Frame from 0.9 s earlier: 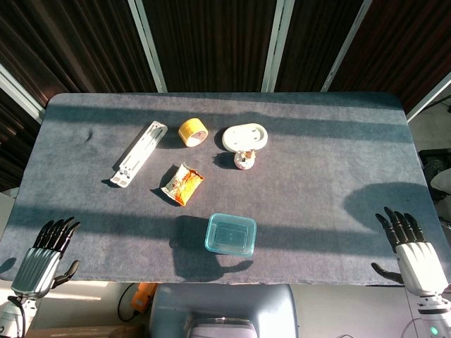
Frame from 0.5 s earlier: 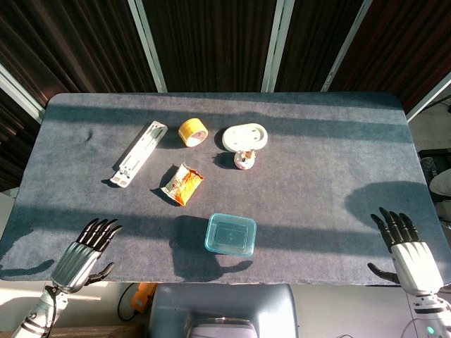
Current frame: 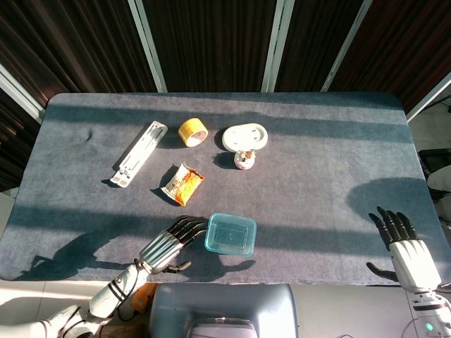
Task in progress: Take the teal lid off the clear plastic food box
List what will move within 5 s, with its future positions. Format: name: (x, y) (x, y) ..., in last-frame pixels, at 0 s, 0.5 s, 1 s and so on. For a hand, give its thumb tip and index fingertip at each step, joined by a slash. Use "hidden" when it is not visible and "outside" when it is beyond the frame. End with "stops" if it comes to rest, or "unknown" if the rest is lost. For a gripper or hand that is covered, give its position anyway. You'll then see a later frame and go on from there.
teal plastic lid: (230, 234) (233, 234) (236, 234) (241, 240) (242, 242) (241, 242) (241, 242) stops
clear plastic food box: (230, 236) (233, 235) (236, 236) (241, 241) stops
left robot hand: (190, 262)/(207, 230) (214, 252)/(233, 219) (218, 253)/(237, 219) (223, 257)/(242, 225) (223, 259)/(243, 228) (222, 259)/(243, 227) (222, 258)/(243, 227) (222, 258)/(243, 229) (223, 257)/(244, 232) (224, 258)/(245, 234) (225, 260)/(246, 239)
right robot hand: (366, 263)/(369, 213) (367, 263)/(369, 213) (360, 262)/(359, 213) (318, 256)/(308, 218) (268, 267)/(254, 246) (257, 272)/(248, 259) (258, 268)/(252, 258) (258, 266)/(253, 256) (258, 262)/(254, 252) (260, 259)/(256, 249) (261, 252)/(257, 243)

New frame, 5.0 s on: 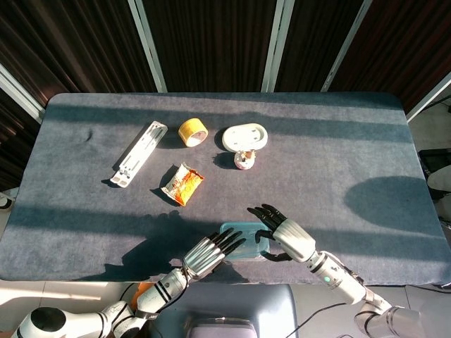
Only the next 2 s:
teal plastic lid: (245, 240) (243, 240) (245, 235) (276, 212) (300, 202)
left robot hand: (225, 260)/(246, 239) (227, 261)/(245, 239) (222, 262)/(245, 236) (192, 231)/(208, 201) (152, 215)/(161, 182)
right robot hand: (261, 252)/(257, 243) (256, 251)/(257, 246) (259, 252)/(259, 246) (281, 230)/(282, 225) (300, 218)/(301, 212)

